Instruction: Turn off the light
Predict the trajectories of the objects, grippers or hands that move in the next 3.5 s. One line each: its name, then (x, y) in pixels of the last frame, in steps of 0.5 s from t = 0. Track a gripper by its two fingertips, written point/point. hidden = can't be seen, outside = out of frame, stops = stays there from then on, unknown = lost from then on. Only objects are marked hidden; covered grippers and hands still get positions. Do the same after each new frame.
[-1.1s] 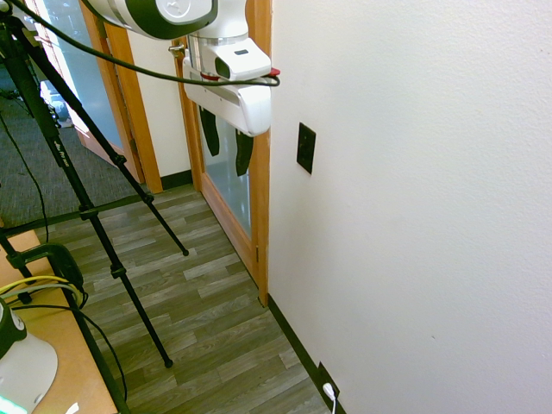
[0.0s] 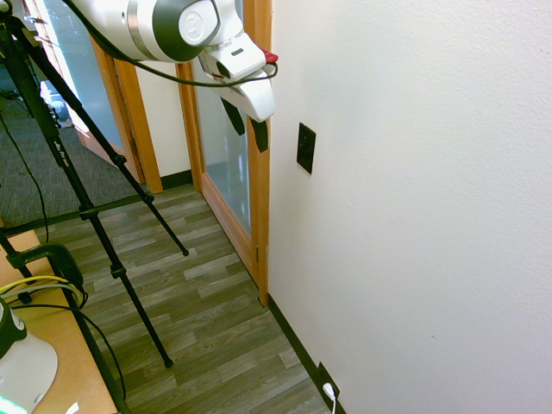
robot gripper: (241, 135)/(262, 152) (272, 146)/(283, 156) (297, 154)/(301, 158) (302, 149)/(306, 152) (304, 143)/(307, 145) (304, 146)/(307, 149) (298, 145)/(301, 147) (291, 136)/(293, 138)

